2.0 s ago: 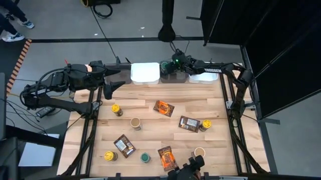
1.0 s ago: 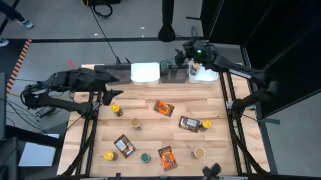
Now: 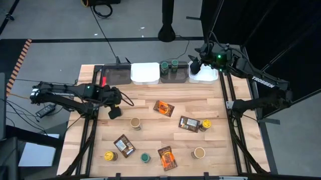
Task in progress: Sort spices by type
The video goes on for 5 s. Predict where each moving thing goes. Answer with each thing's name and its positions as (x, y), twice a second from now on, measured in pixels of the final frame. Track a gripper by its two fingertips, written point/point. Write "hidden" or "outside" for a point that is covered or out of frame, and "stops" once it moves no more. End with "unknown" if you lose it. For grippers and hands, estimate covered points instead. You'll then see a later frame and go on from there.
yellow-lidded spice jar: (117, 110) (117, 110) (117, 110) (117, 110) (120, 95) hidden hidden (111, 66) (112, 66) (113, 67) (114, 69)
robot's left gripper: (116, 99)/(120, 109) (114, 102)/(118, 112) (116, 107)/(119, 115) (117, 108)/(119, 114) (121, 97)/(125, 102) (113, 74)/(120, 76) (106, 66)/(113, 67) (107, 64)/(114, 64) (108, 65)/(114, 63) (109, 67)/(115, 65) (109, 68)/(114, 65)

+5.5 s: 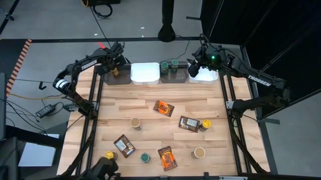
orange and brown spice packet: (164, 108) (164, 108) (164, 108) (164, 108) (164, 108) (164, 108) (164, 106) (162, 105) (151, 85) (149, 72) (147, 73)
robot's left gripper: (110, 70)/(116, 67) (111, 69)/(119, 67) (114, 64)/(123, 63) (122, 64)/(130, 66) (124, 66)/(132, 69) (127, 69)/(134, 73) (127, 71)/(133, 75) (127, 72)/(133, 77) (126, 71)/(132, 76) (123, 69)/(129, 74) (123, 69)/(129, 74)
robot's right gripper: (187, 60)/(192, 55) (187, 60)/(192, 55) (184, 66)/(187, 59) (169, 92)/(170, 84) (162, 111)/(162, 100) (160, 116)/(161, 105) (162, 109)/(165, 103) (162, 107)/(162, 106) (147, 89)/(147, 88) (149, 72)/(150, 71) (145, 72)/(146, 71)

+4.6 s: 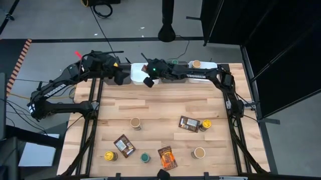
orange and brown spice packet: (149, 70) (146, 74) (143, 78) stops
yellow-lidded spice jar: (205, 125) (205, 125) (205, 125) (205, 125) (205, 125) hidden hidden hidden hidden hidden (146, 78)
robot's left gripper: (123, 69)/(129, 74) (123, 69)/(129, 73) (123, 68)/(129, 73) (123, 69)/(129, 74) (123, 70)/(129, 75) (123, 70)/(129, 75) (123, 70)/(129, 75) (123, 70)/(129, 75) (123, 70)/(129, 76) (120, 73)/(126, 79) (115, 71)/(121, 78)
robot's right gripper: (149, 73)/(149, 72) (145, 72)/(145, 71) (144, 70)/(145, 68) (176, 107)/(176, 103) (201, 125)/(204, 120) (204, 129)/(210, 121) (203, 129)/(208, 122) (202, 129)/(206, 122) (190, 117)/(195, 111) (162, 95)/(165, 88) (148, 80)/(151, 73)

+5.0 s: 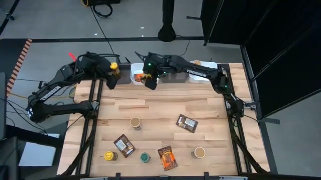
yellow-lidded spice jar: (146, 78) (145, 73) (143, 75) (143, 76) (142, 77) (142, 74) (133, 61) (121, 58) hidden hidden (117, 74)
robot's left gripper: (115, 71)/(121, 78) (133, 71)/(135, 81) (140, 71)/(142, 80) (144, 71)/(145, 81) (147, 76)/(148, 84) (146, 75)/(147, 81) (135, 54)/(139, 58) (119, 56)/(124, 58) (113, 66)/(119, 66) (112, 69)/(118, 68) (114, 72)/(119, 71)
robot's right gripper: (148, 80)/(151, 73) (148, 75)/(151, 68) (146, 77)/(148, 70) (144, 78)/(146, 71) (143, 80)/(145, 72) (143, 78)/(146, 70) (154, 63)/(157, 55) (159, 65)/(162, 58) (158, 67)/(161, 60) (157, 71)/(159, 63) (156, 77)/(157, 69)

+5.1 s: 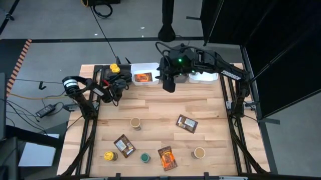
robot's left gripper: (114, 72)/(120, 71) (113, 71)/(121, 71) (114, 66)/(123, 67) (114, 59)/(124, 62) (126, 85)/(130, 94) (121, 122)/(122, 133) (107, 147)/(110, 158) (109, 151)/(111, 162) (107, 151)/(109, 164) (111, 151)/(113, 163) (109, 151)/(111, 164)
robot's right gripper: (156, 78)/(157, 70) (155, 80)/(156, 72) (155, 80)/(156, 72) (157, 79)/(158, 71) (162, 76)/(162, 67) (163, 77)/(163, 69) (165, 81)/(164, 72) (165, 81)/(164, 72) (165, 83)/(164, 74) stops

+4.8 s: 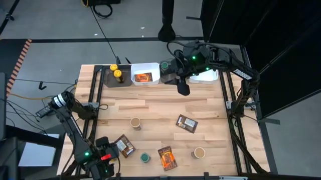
yellow-lidded spice jar: (111, 156) (111, 156) (111, 156) hidden hidden hidden hidden (110, 75) stops
robot's left gripper: (112, 152)/(114, 164) (110, 151)/(112, 164) (111, 153)/(112, 163) (112, 150)/(114, 158) (113, 120)/(118, 126) (109, 92)/(117, 95) (107, 72)/(114, 73) (105, 70)/(112, 70) (108, 75)/(114, 74) (105, 76)/(112, 74) (106, 78)/(113, 75)

